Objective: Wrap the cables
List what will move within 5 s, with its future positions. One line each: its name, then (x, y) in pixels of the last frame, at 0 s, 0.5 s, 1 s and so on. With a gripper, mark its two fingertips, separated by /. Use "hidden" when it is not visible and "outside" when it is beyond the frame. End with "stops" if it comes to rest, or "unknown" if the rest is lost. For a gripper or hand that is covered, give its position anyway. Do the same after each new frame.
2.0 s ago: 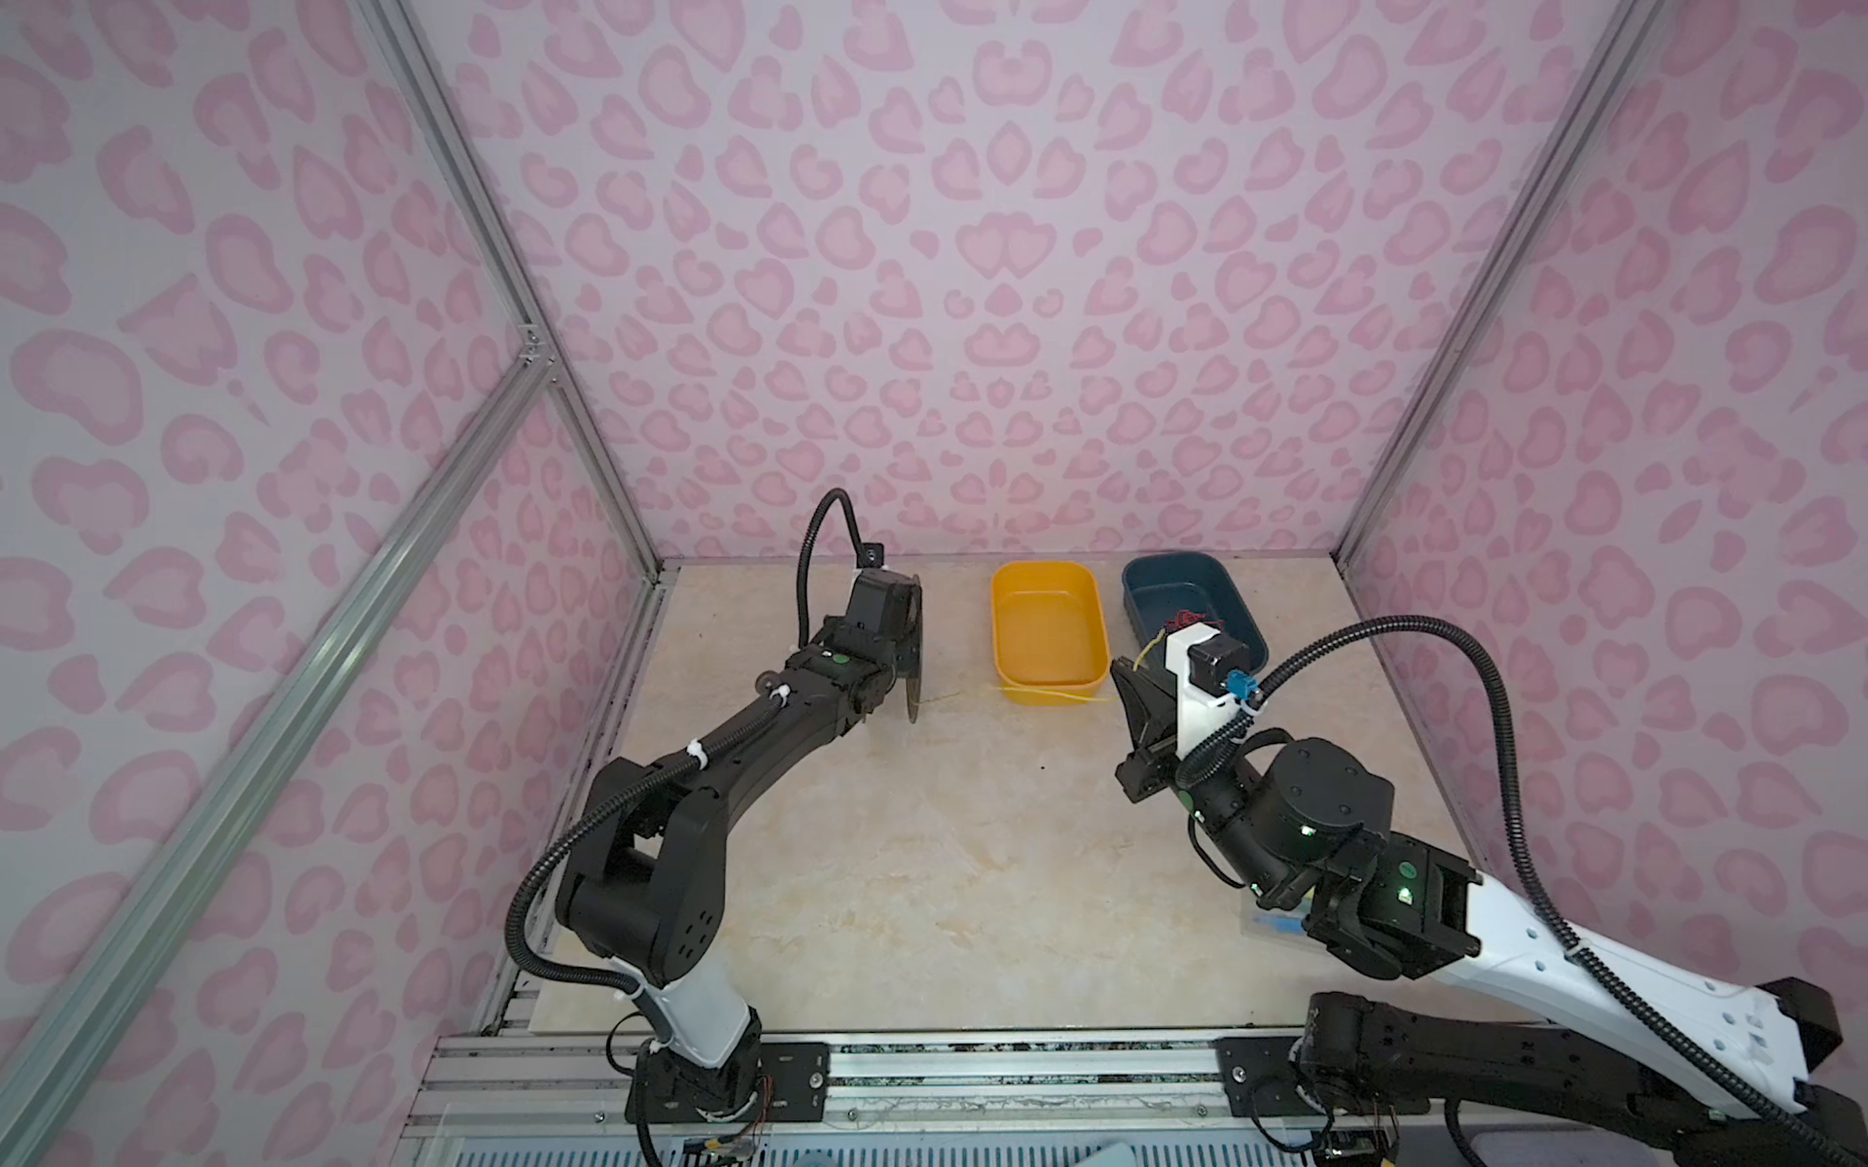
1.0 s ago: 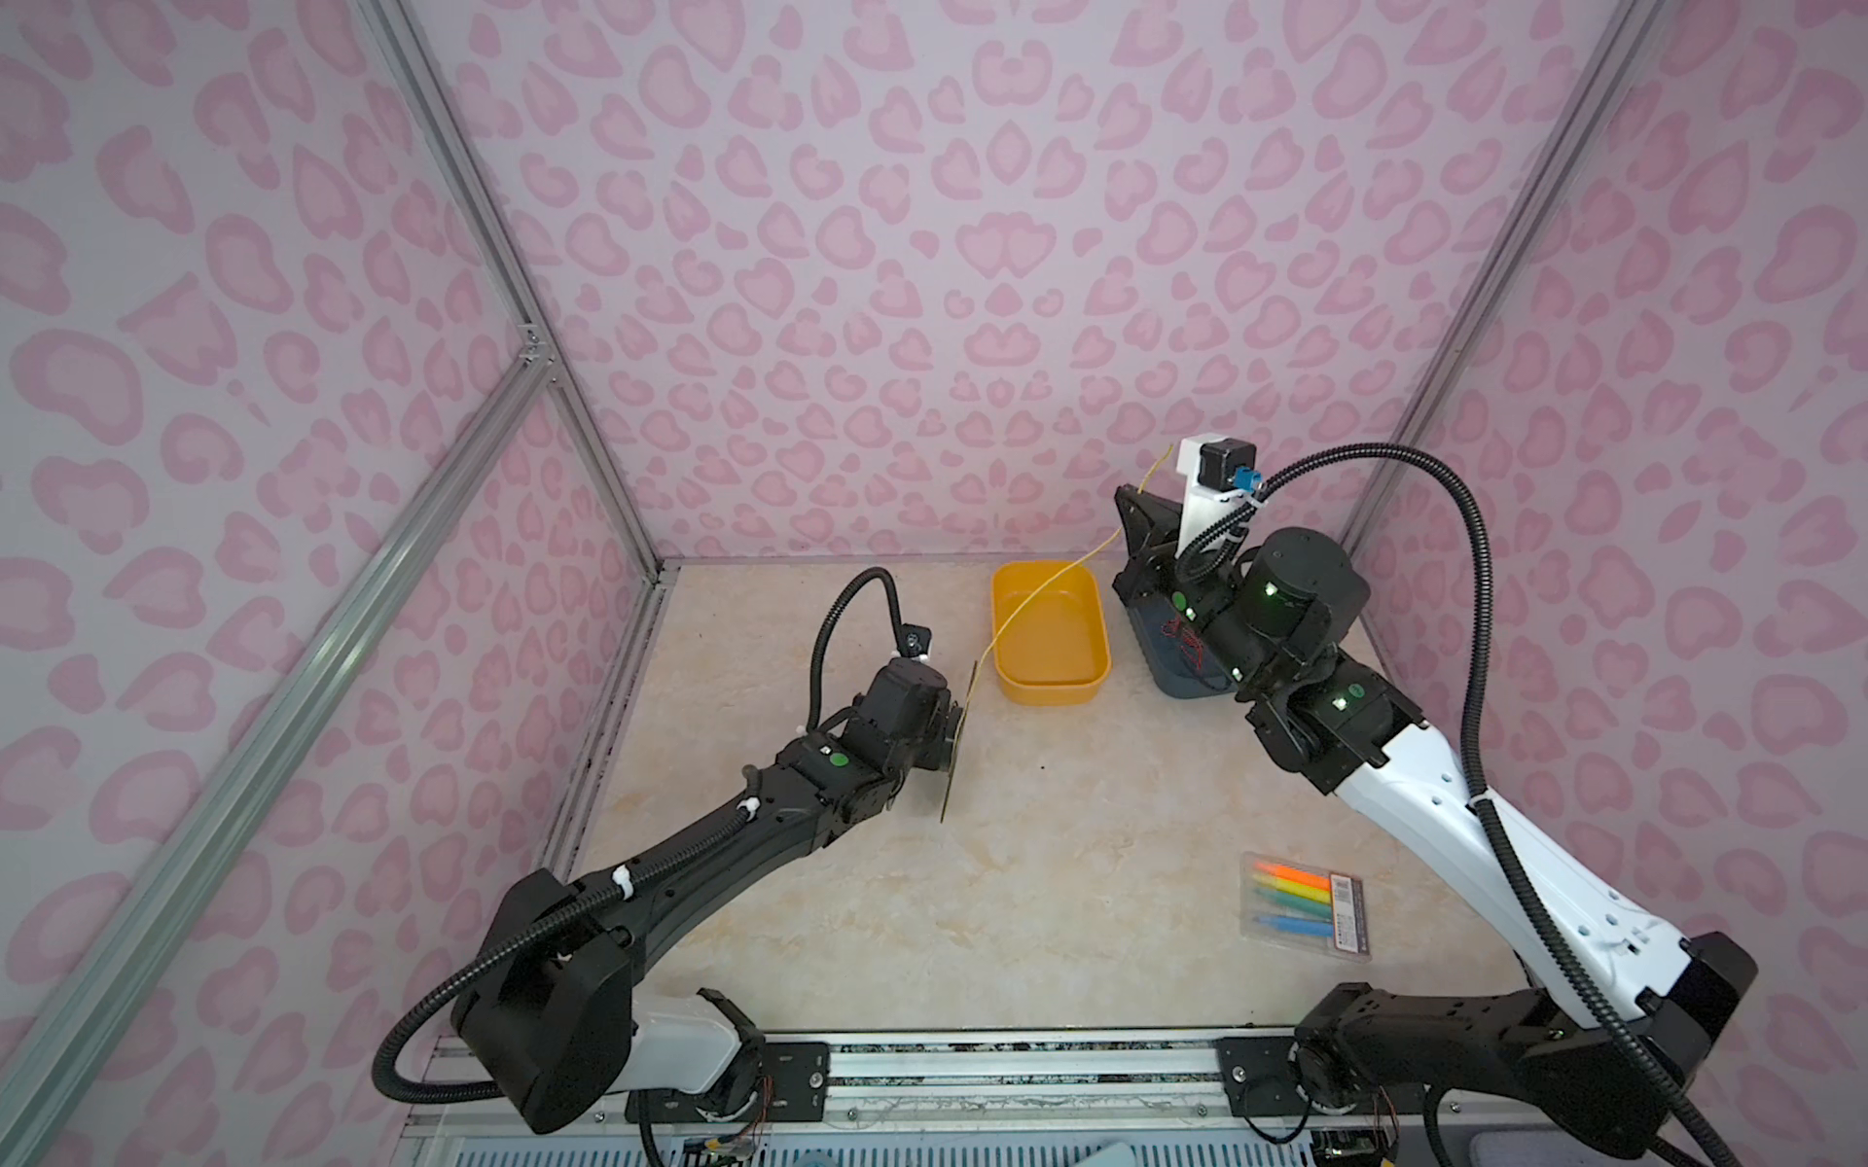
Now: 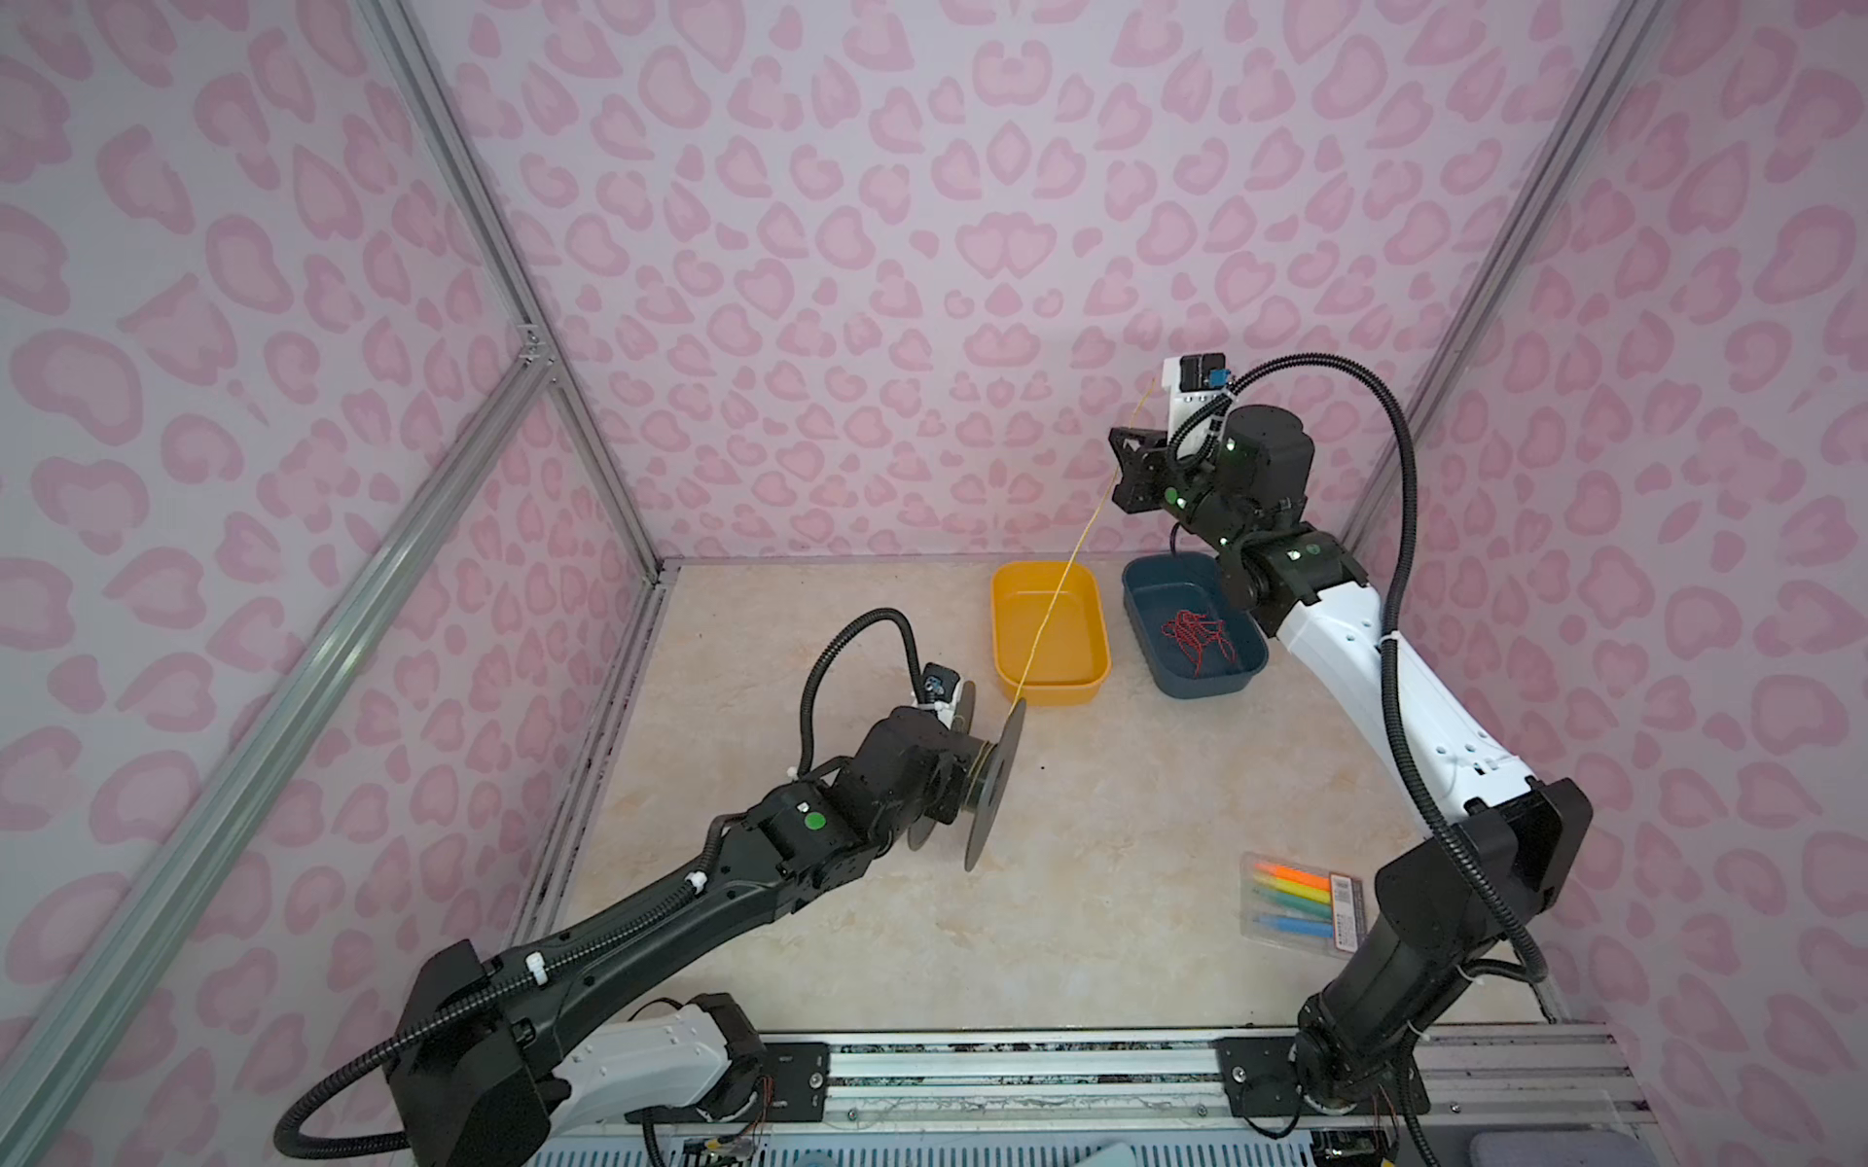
dark grey spool: (969, 773) (998, 791) (996, 792) (993, 793) (968, 757) (940, 709) (925, 651) (916, 629) (923, 638) (943, 668) (968, 706)
thin yellow cable: (1057, 589) (1062, 610) (1062, 616) (1062, 623) (1043, 642) (1019, 661) (989, 670) (964, 677) (952, 680) (957, 693) (973, 698)
robot's left gripper: (945, 747)/(949, 748) (975, 765)/(979, 767) (984, 770)/(988, 772) (974, 762)/(978, 764) (922, 728)/(926, 730) (896, 678)/(900, 678) (885, 622)/(889, 622) (866, 613)/(870, 611) (878, 624)/(881, 623) (901, 646)/(905, 645) (936, 690)/(940, 690)
robot's right gripper: (1117, 429)/(1119, 429) (1104, 441)/(1106, 441) (1102, 452)/(1104, 452) (1108, 470)/(1110, 470) (1119, 526)/(1121, 526) (1090, 617)/(1092, 617) (1053, 678)/(1055, 678) (1015, 695)/(1017, 695) (982, 733)/(984, 732) (985, 720)/(987, 719) (987, 669)/(989, 668)

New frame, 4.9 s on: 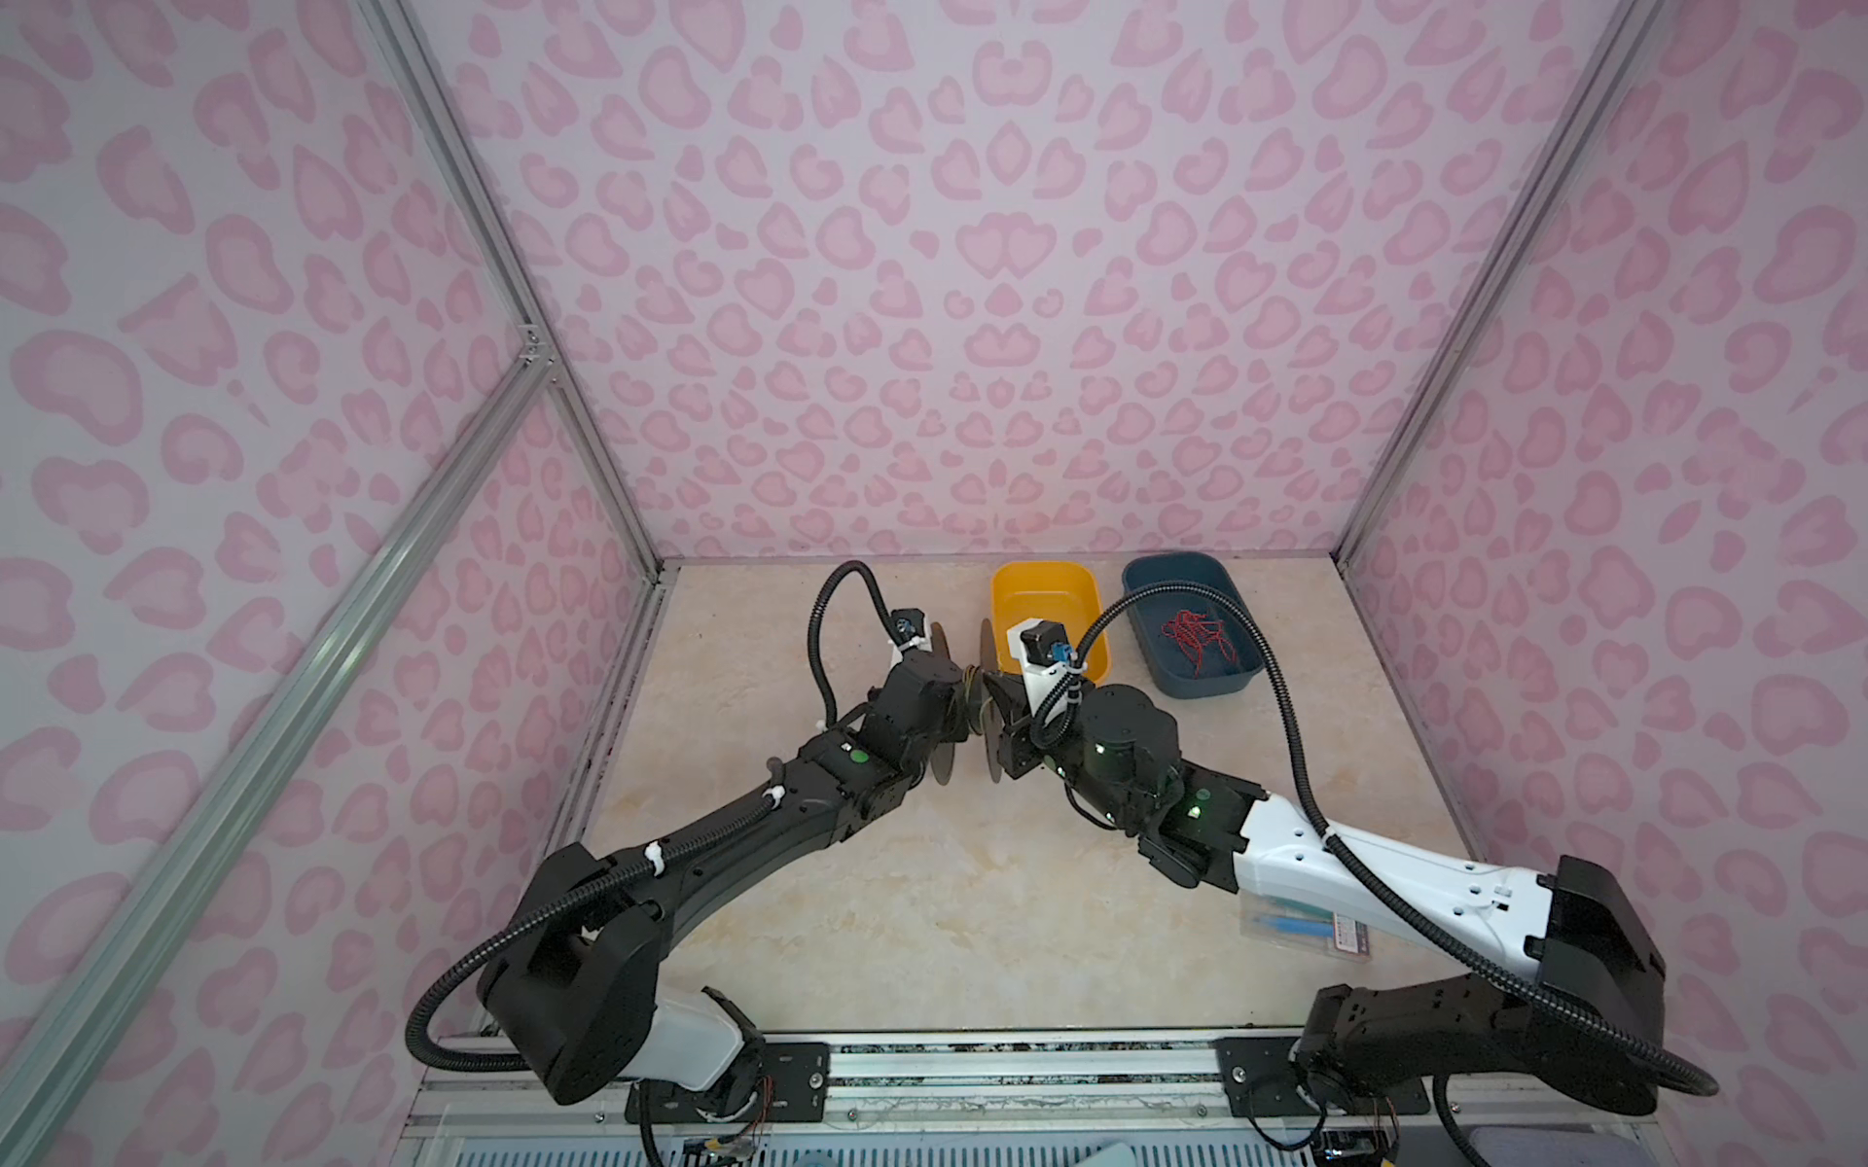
dark grey spool: (966, 700) (974, 729) (988, 741) (1003, 738) (1011, 736) (1012, 742) (1009, 752) (1006, 770) (999, 789) (976, 767) (953, 745)
thin yellow cable: (969, 697) (988, 701) (1007, 701) (1020, 702) (1026, 704) (1025, 711) (1019, 722) (1016, 741) (1011, 767) (986, 778) (962, 788)
robot's left gripper: (931, 679)/(935, 679) (948, 713)/(952, 714) (965, 722)/(970, 723) (977, 721)/(981, 722) (984, 724)/(987, 725) (984, 726)/(988, 728) (987, 733)/(990, 734) (976, 748)/(980, 750) (980, 746)/(984, 749) (948, 712)/(952, 713) (924, 712)/(928, 712)
robot's right gripper: (987, 674)/(990, 673) (1003, 655)/(1005, 654) (1020, 640)/(1022, 640) (1034, 630)/(1035, 630) (1042, 622)/(1043, 623) (1046, 617)/(1047, 617) (1047, 620)/(1048, 621) (1035, 643)/(1036, 643) (1055, 634)/(1056, 634) (1059, 698)/(1085, 695) (993, 850)/(1016, 839)

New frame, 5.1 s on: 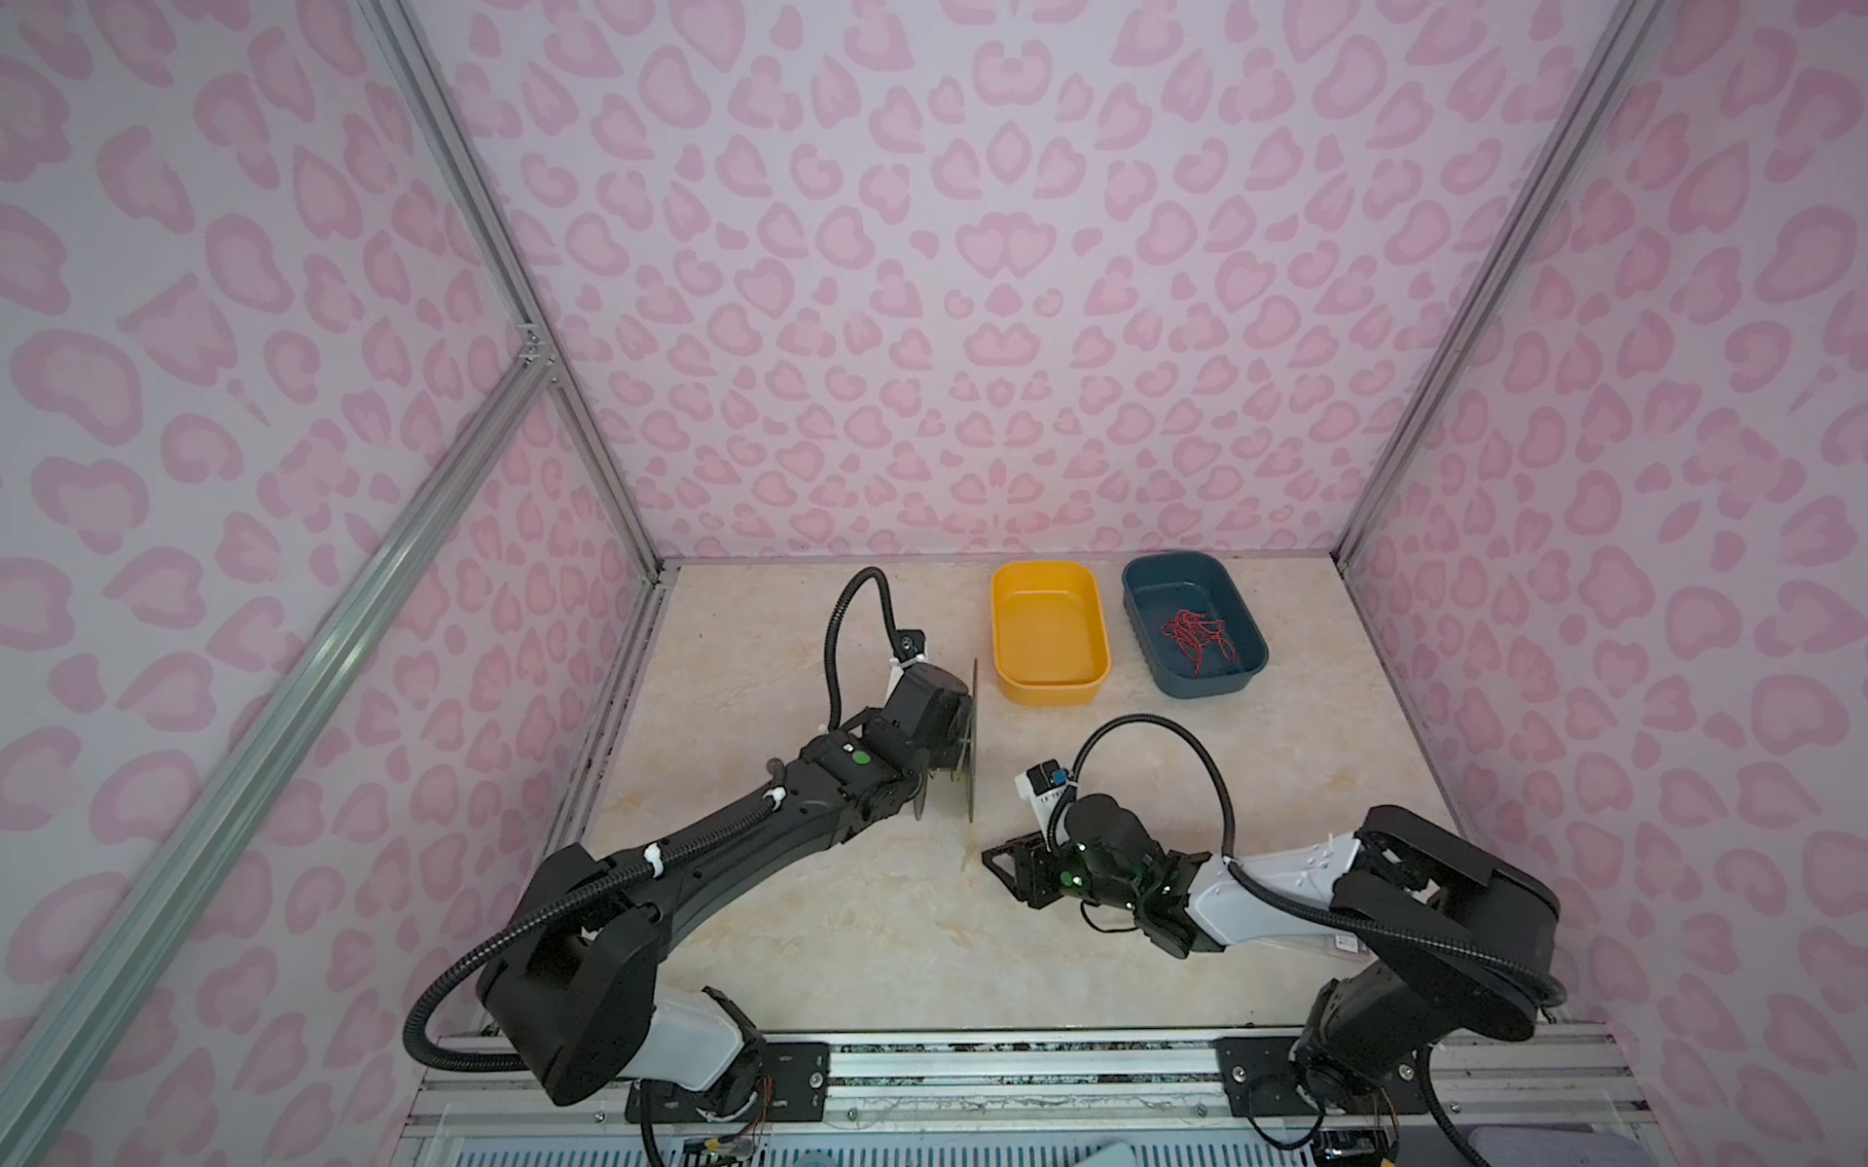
dark grey spool: (949, 741) (945, 739) (941, 736) (940, 716) (942, 691) (952, 694) (953, 719) (961, 738) (969, 757) (968, 744) (972, 721)
thin yellow cable: (957, 791) (954, 788) (950, 786) (956, 781) (967, 773) (970, 754) (960, 723) (960, 719) (960, 715) (934, 695) (919, 668)
robot's left gripper: (921, 711)/(925, 711) (916, 711)/(920, 711) (915, 712)/(919, 712) (894, 681)/(898, 681) (908, 661)/(911, 661) (924, 665)/(927, 665) (930, 695)/(933, 696) (930, 724)/(934, 726) (938, 722)/(941, 723) (924, 712)/(927, 713) (925, 676)/(928, 677)
robot's right gripper: (984, 858)/(1006, 849) (967, 842)/(982, 840) (963, 834)/(966, 834) (961, 868)/(962, 867) (1010, 868)/(1012, 867) (1016, 816)/(1017, 814) (1013, 732)/(1015, 730) (1039, 682)/(1041, 680) (1056, 674)/(1058, 672) (1056, 681)/(1057, 680) (1069, 673)/(1071, 671)

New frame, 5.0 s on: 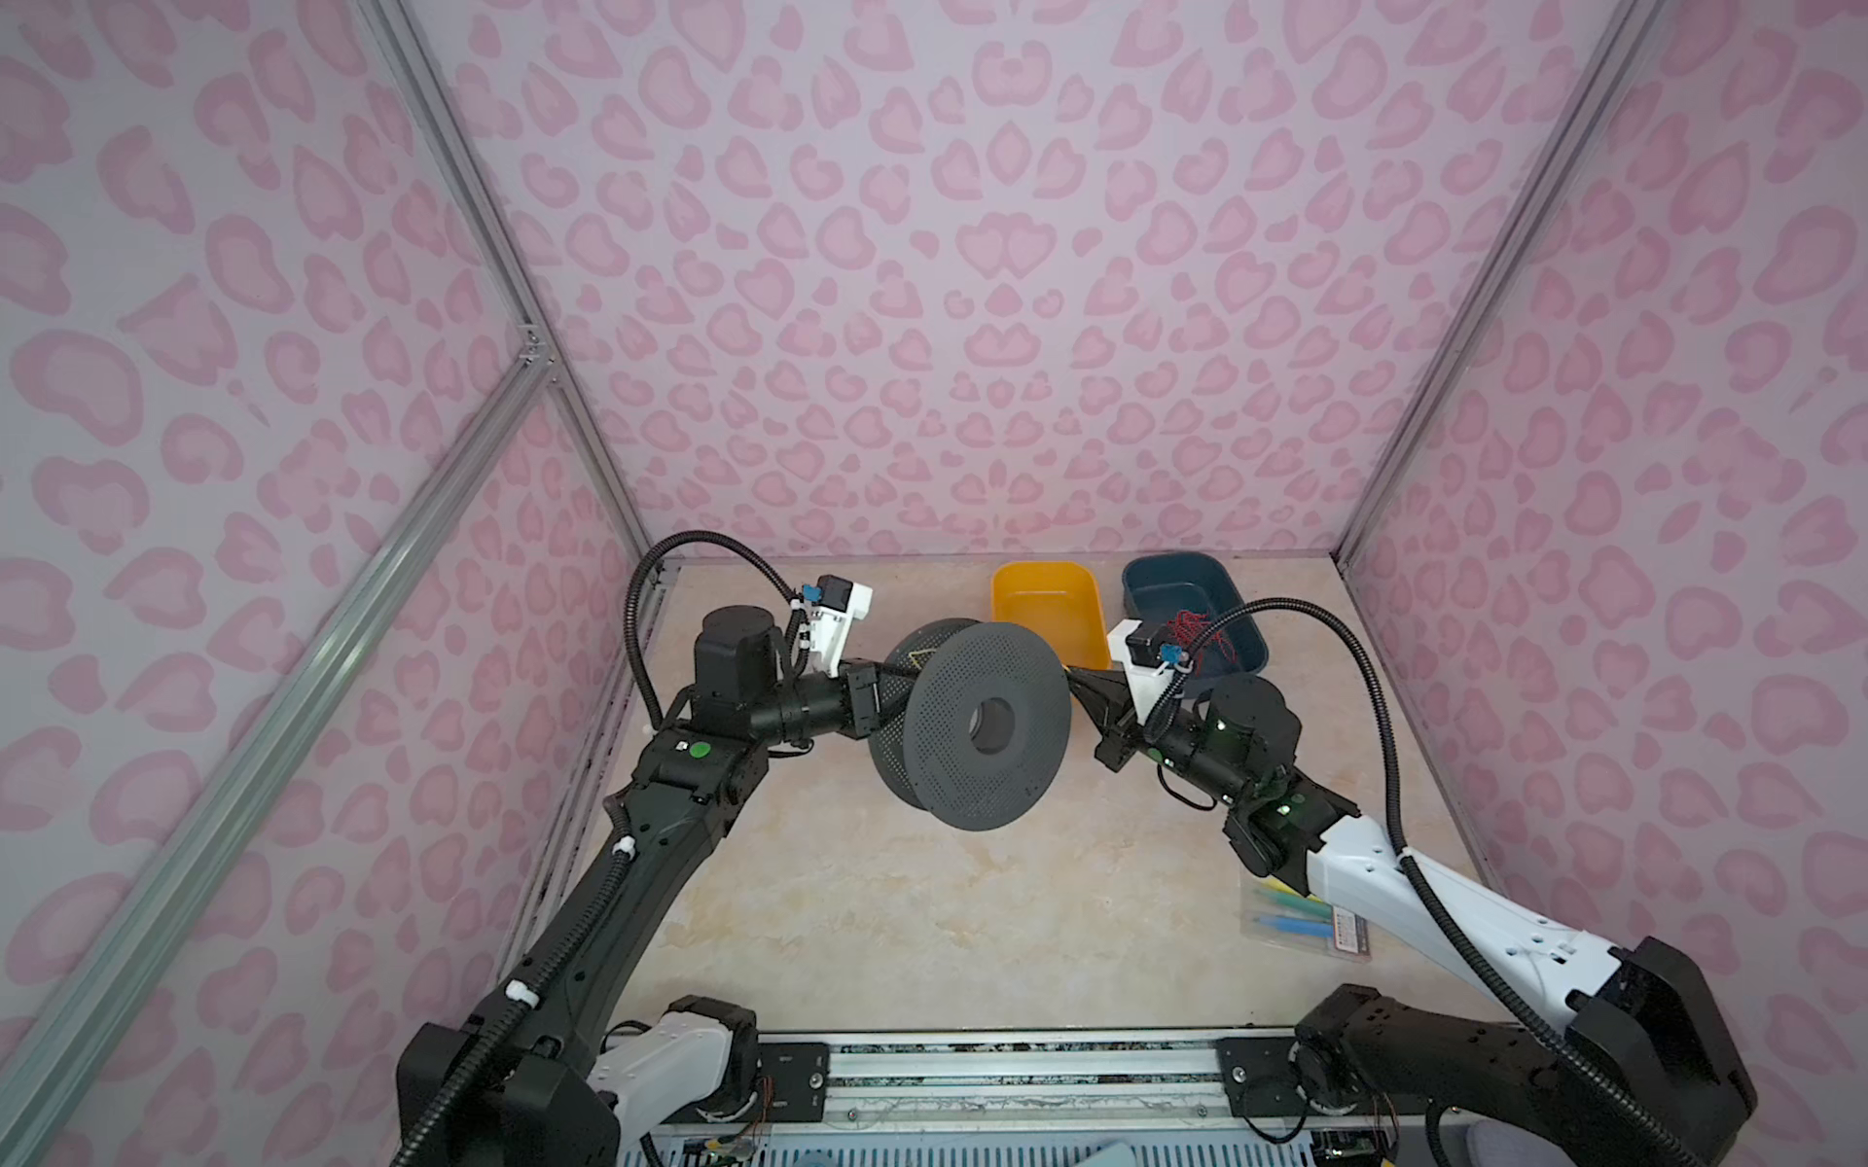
dark grey spool: (972, 721) (981, 677) (981, 624) (975, 583) (959, 633) (960, 695) (986, 726) (1016, 779) (1016, 794) stops
robot's left gripper: (925, 676)/(928, 677) (935, 637)/(936, 636) (932, 595)/(933, 594) (922, 566)/(923, 565) (898, 611)/(900, 610) (923, 660)/(928, 661) (1015, 700)/(1017, 703) (1051, 765)/(1052, 768) (1056, 787)/(1062, 801) (1055, 782)/(1088, 845) (1054, 804)/(1093, 879)
robot's right gripper: (1069, 673)/(1071, 671) (1072, 665)/(1074, 663) (1049, 669)/(1051, 668) (1018, 698)/(1019, 697) (1075, 728)/(1112, 717) (1149, 747)/(1212, 745) (1184, 741)/(1254, 757) (1249, 745)/(1318, 781) stops

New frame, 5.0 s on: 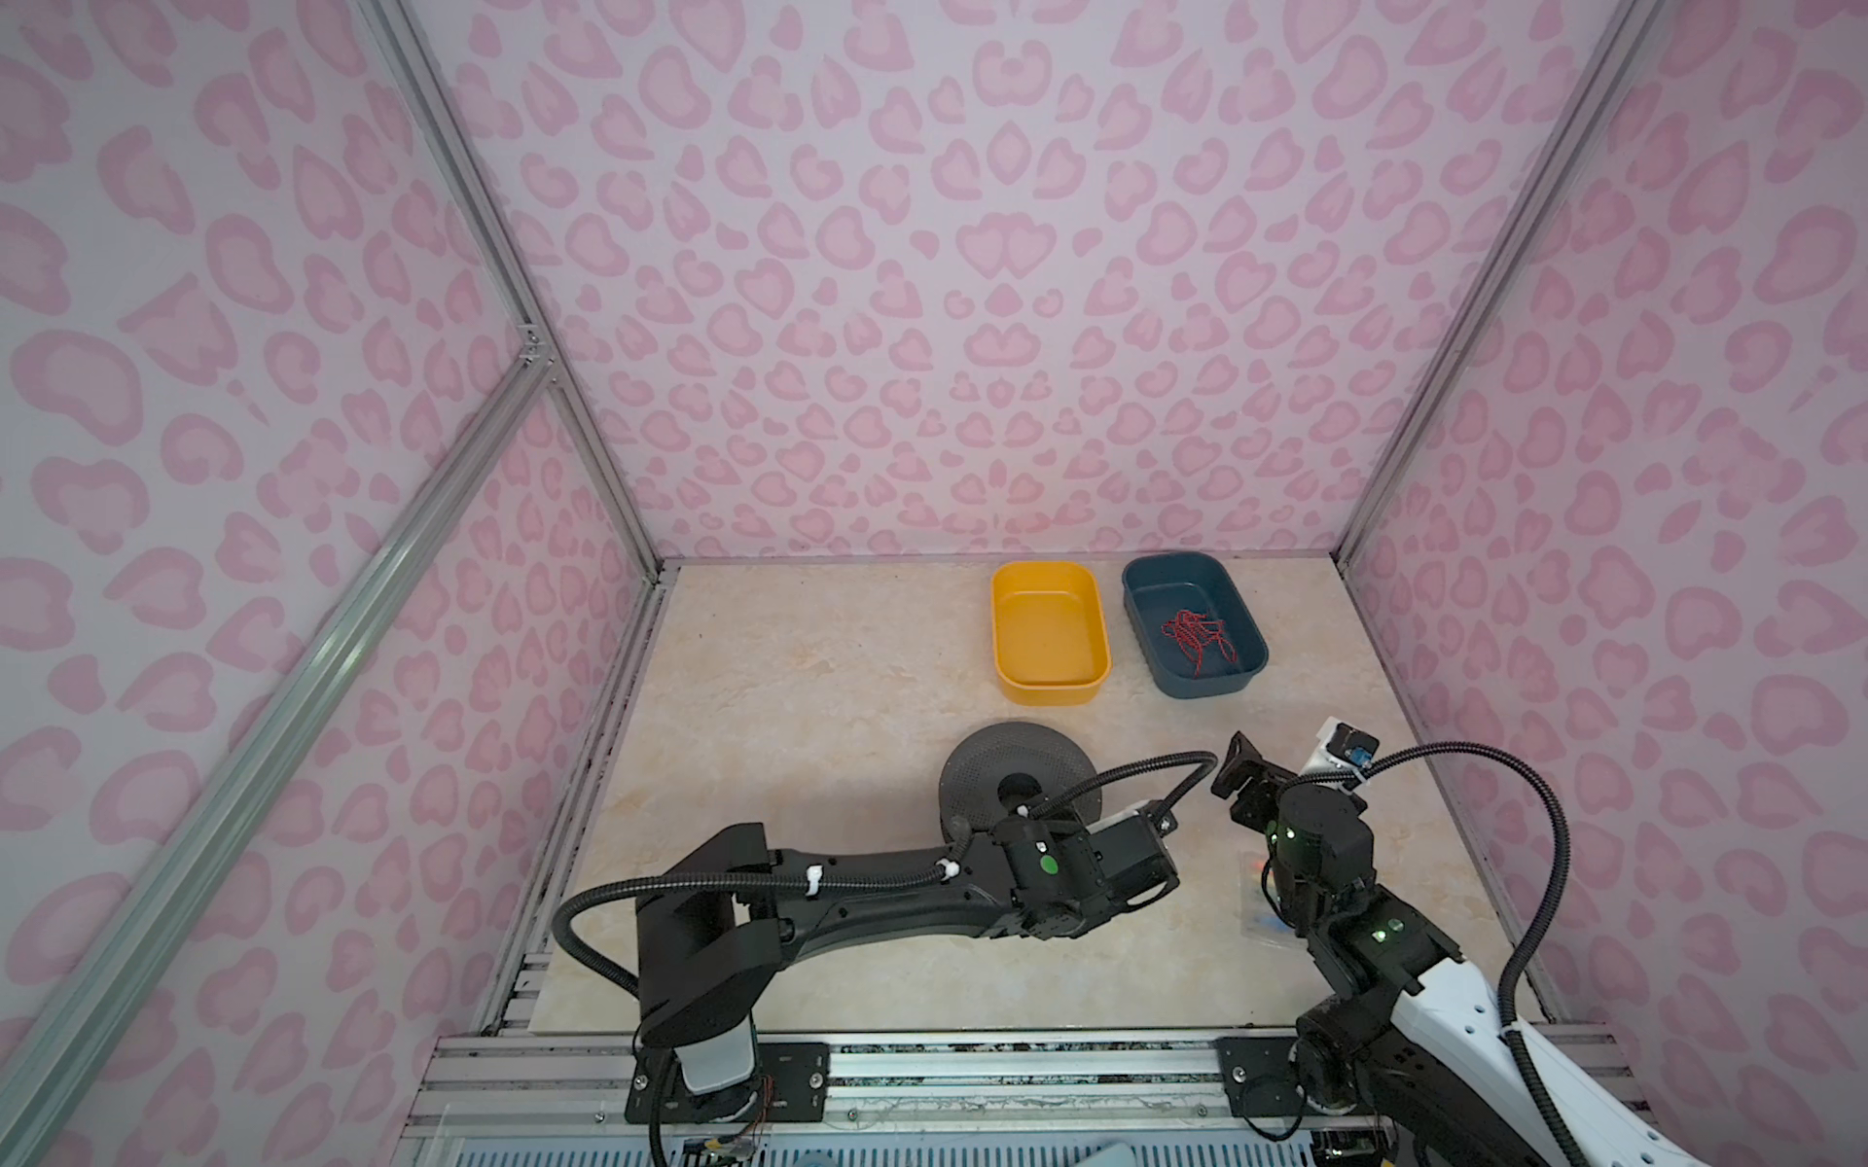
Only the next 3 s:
robot's left gripper: (1054, 804)/(1093, 879) (906, 697)/(986, 736) (763, 717)/(841, 725) (700, 741)/(771, 728) (716, 722)/(786, 714) stops
robot's right gripper: (1238, 737)/(1312, 769) (1192, 679)/(1274, 693) (1208, 686)/(1289, 680) (1227, 708)/(1305, 703) (1227, 734)/(1305, 740) (1243, 705)/(1320, 719) (1244, 705)/(1321, 719)

